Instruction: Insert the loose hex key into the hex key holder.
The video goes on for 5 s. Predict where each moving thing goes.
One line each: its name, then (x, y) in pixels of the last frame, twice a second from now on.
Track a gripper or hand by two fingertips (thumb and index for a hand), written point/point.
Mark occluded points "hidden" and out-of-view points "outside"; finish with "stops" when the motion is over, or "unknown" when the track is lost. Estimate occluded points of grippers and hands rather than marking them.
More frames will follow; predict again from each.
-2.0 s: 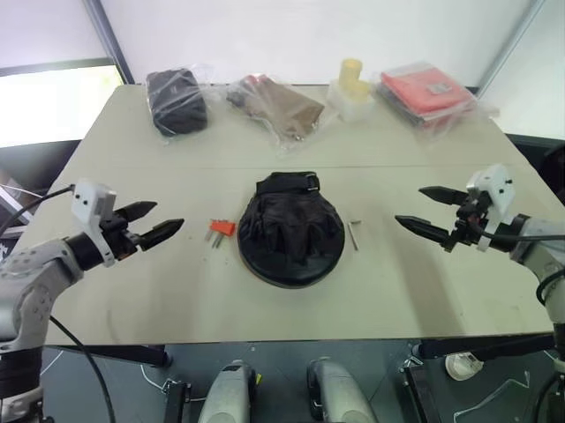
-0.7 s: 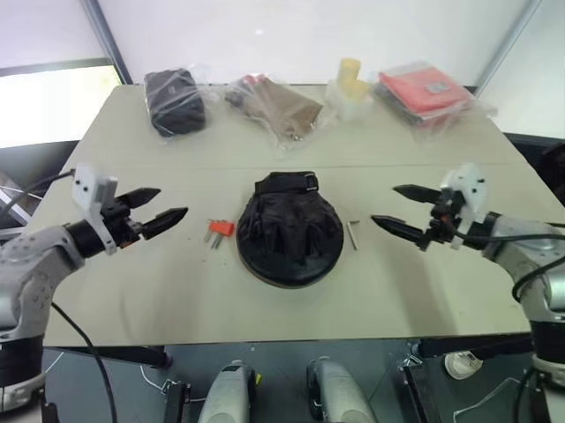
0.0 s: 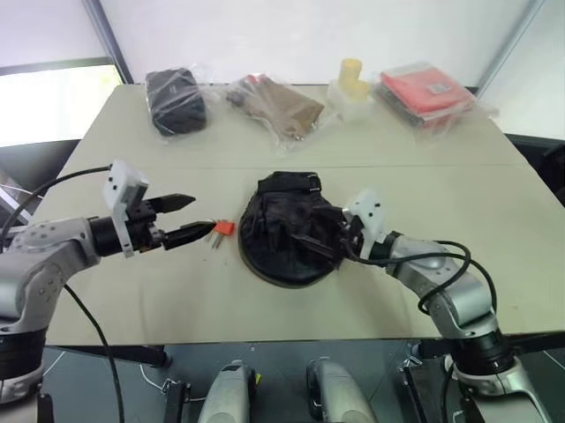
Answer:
black boxing focus mitt: (290, 231) (290, 231) (289, 231) (339, 213) (390, 195) (431, 181) (429, 179) stops
left gripper: (196, 198)/(216, 224) (196, 202)/(216, 227) (197, 198)/(220, 224) (217, 193)/(238, 221) (238, 188)/(257, 218) (253, 187)/(271, 218) (215, 192)/(237, 219) (177, 197)/(202, 219) (154, 206)/(183, 229) stops
right gripper: (312, 211)/(290, 235) (335, 203)/(310, 226) (313, 222)/(308, 229) (364, 206)/(360, 212) (416, 189)/(412, 196) (460, 176)/(456, 182) (395, 178)/(382, 195) (331, 180)/(308, 208) (248, 207)/(236, 237) (236, 215)/(222, 245) (222, 219)/(208, 250)

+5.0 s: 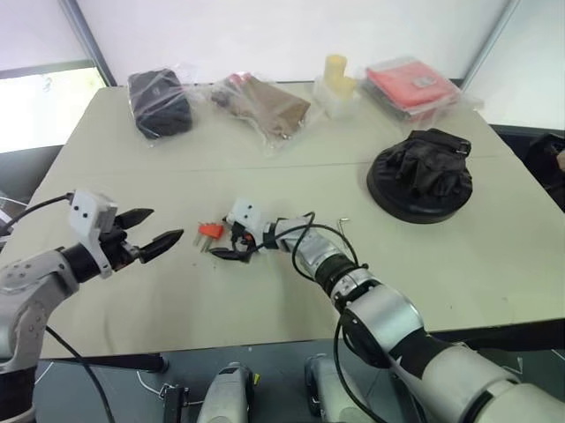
orange hex key holder with keys: (219, 231) (202, 238) (222, 211) (242, 185) (258, 163) (257, 165) (257, 166) (253, 179) (255, 185) stops
left gripper: (154, 211)/(185, 231) (156, 208)/(186, 229) (192, 189)/(214, 210) (228, 171)/(242, 191) (258, 155)/(267, 175) (259, 158)/(266, 172) (259, 161)/(265, 169) (257, 177)/(261, 182) (258, 183)/(263, 189) stops
right gripper: (222, 219)/(208, 250) (212, 232)/(208, 242) (231, 204)/(231, 217) (250, 176)/(254, 191) (267, 152)/(272, 170) (271, 152)/(277, 178) (275, 152)/(282, 187) (334, 184)/(317, 209) (356, 218)/(331, 233) (347, 222)/(323, 234) (343, 221)/(339, 226)
human hand: outside (521, 146)/(514, 147) (516, 143)/(509, 143) (511, 141)/(504, 139) (507, 138)/(500, 136) (506, 138)/(499, 136) (506, 138)/(499, 136) (509, 141)/(503, 139) (515, 143)/(508, 141) (513, 144)/(507, 142) (510, 146)/(504, 144)

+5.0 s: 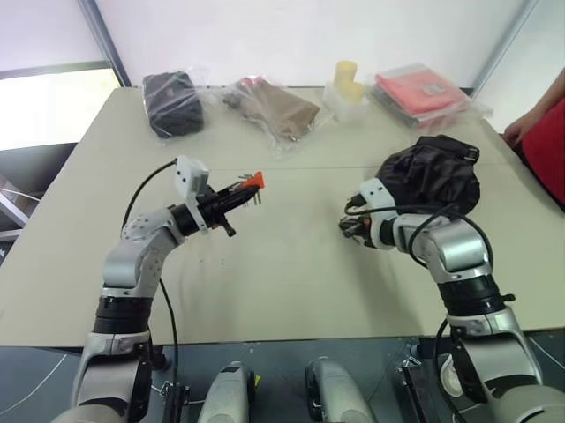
orange hex key holder with keys: (252, 184) (252, 191) (273, 175) (283, 171) (284, 165) (281, 164) (281, 162) (279, 157) (279, 153) (264, 191) (257, 217)
silver hex key: (350, 232) (321, 165) (293, 113) (293, 121) (292, 124) (293, 125) (295, 124) (295, 125) (291, 151) (275, 193) (267, 219)
left gripper: (255, 182)/(260, 188) (256, 189)/(260, 195) (275, 173)/(281, 178) (285, 168)/(291, 173) (286, 162)/(293, 167) (284, 162)/(290, 166) (284, 159)/(290, 164) (282, 154)/(288, 159) (282, 151)/(288, 155) (267, 189)/(271, 192) (260, 215)/(264, 218)
right gripper: (343, 221)/(339, 226) (316, 156)/(313, 159) (292, 96)/(287, 100) (291, 106)/(287, 108) (290, 109)/(286, 111) (293, 109)/(288, 112) (295, 109)/(291, 112) (298, 108)/(293, 111) (311, 108)/(285, 111) (313, 139)/(290, 166) (307, 157)/(290, 196)
human hand: (510, 146)/(504, 144) (511, 142)/(505, 139) (510, 143)/(504, 140) (509, 142)/(502, 140) (510, 145)/(504, 141) (510, 144)/(503, 140) (510, 144)/(502, 138) stops

